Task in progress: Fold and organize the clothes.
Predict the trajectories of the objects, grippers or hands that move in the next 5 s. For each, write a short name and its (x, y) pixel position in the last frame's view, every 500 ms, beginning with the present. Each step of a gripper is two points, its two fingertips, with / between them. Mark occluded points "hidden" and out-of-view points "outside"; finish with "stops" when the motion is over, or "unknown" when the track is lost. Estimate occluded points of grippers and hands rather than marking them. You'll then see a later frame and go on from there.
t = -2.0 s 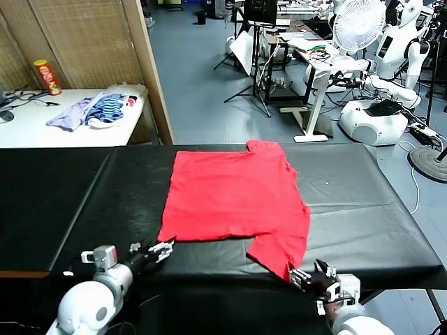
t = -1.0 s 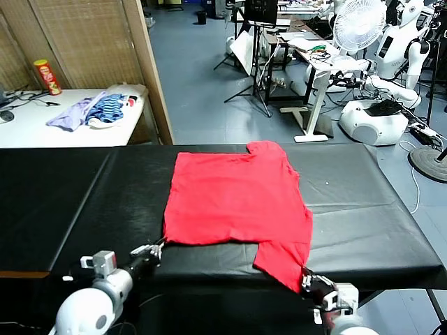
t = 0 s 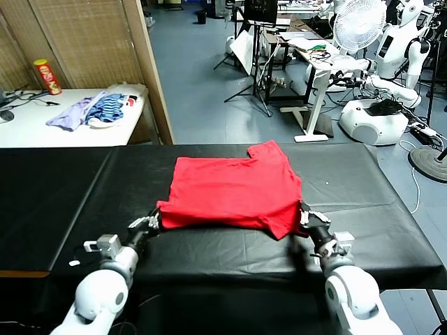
red t-shirt: (235, 191) (236, 189) (236, 186) (236, 186) (236, 188) (233, 200) (232, 214) stops
robot's left gripper: (159, 207)/(161, 207) (159, 200)/(163, 200) (152, 210)/(176, 211) (155, 221)/(178, 221) (166, 221)/(168, 221) (159, 232)/(161, 232) (149, 242)/(162, 245) (134, 226)/(161, 230) (151, 178)/(174, 179) (162, 174)/(183, 174) (172, 174)/(184, 174)
robot's right gripper: (297, 196)/(295, 196) (296, 195)/(290, 196) (311, 211)/(286, 215) (302, 222)/(291, 224) (303, 224)/(301, 225) (302, 247)/(300, 248) (313, 256)/(290, 262) (330, 197)/(302, 201) (305, 164)/(282, 167) (291, 165)/(270, 166) (284, 169)/(274, 168)

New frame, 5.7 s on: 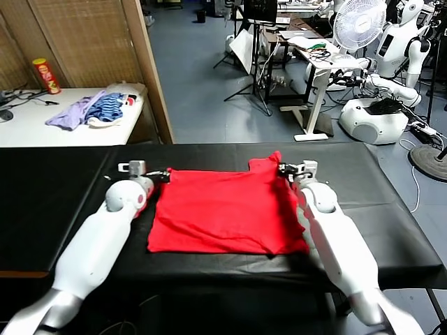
red t-shirt: (230, 210) (225, 216) (226, 227) (228, 228) (228, 228) (227, 228) (222, 225) (220, 225) (220, 225) (220, 225) (209, 223)
robot's left gripper: (171, 172)/(172, 172) (159, 185)/(161, 185) (157, 215)/(159, 215) (146, 230)/(169, 235) (147, 214)/(171, 212) (154, 215)/(163, 213) (154, 206)/(157, 206) (139, 206)/(163, 206) (135, 223)/(159, 219) (149, 227)/(153, 227) (108, 212)/(110, 212)
robot's right gripper: (281, 158)/(280, 158) (292, 184)/(290, 184) (292, 217)/(290, 217) (318, 201)/(295, 204) (307, 196)/(283, 198) (293, 197)/(285, 197) (289, 201)/(287, 201) (303, 201)/(279, 203) (305, 200)/(279, 202) (308, 193)/(279, 197) (324, 191)/(294, 193)

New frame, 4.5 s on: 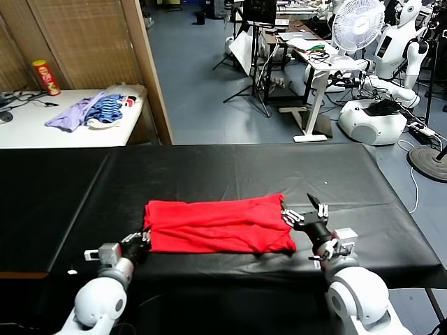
red t-shirt: (220, 225) (209, 223) (198, 221) (187, 219) (196, 220) (201, 220) stops
robot's left gripper: (149, 227)/(153, 227) (108, 212)/(110, 212) (135, 213)/(137, 213) (191, 210)/(194, 210) (207, 207)/(210, 207) (221, 208)/(223, 207) (216, 205)/(237, 200) (161, 206)/(185, 203) (150, 210)/(173, 204) (159, 219)/(178, 209) (171, 216)/(172, 215)
robot's right gripper: (308, 193)/(279, 197) (324, 191)/(294, 193) (328, 198)/(297, 198) (327, 200)/(297, 200) (320, 200)/(291, 200) (312, 200)/(284, 201) (287, 199)/(261, 202) (240, 198)/(217, 209) (243, 201)/(221, 212) (252, 191)/(226, 197) (255, 190)/(228, 196)

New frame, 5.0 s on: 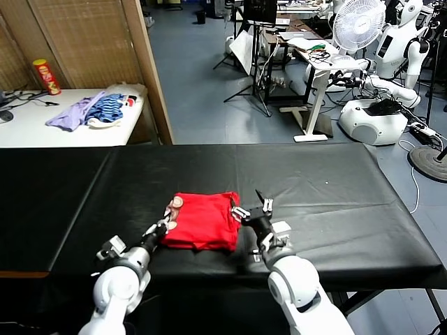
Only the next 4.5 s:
red t-shirt: (201, 221) (159, 211) (108, 200) (130, 208) (152, 216) (152, 215) (156, 214) (174, 211) (191, 208) (201, 206)
robot's left gripper: (171, 216)/(172, 215) (143, 207)/(146, 206) (88, 183)/(91, 184) (137, 195)/(139, 196) (194, 198)/(218, 205) (170, 185)/(199, 191) (160, 188)/(189, 192) (148, 201)/(176, 202) (146, 220)/(173, 221) (137, 243)/(165, 244)
robot's right gripper: (255, 190)/(228, 196) (283, 202)/(256, 206) (290, 207)/(262, 210) (288, 211)/(260, 214) (255, 217)/(230, 221) (205, 208)/(183, 210) (188, 205)/(186, 206) (241, 189)/(234, 195) (289, 195)/(264, 209) (320, 260)/(288, 262)

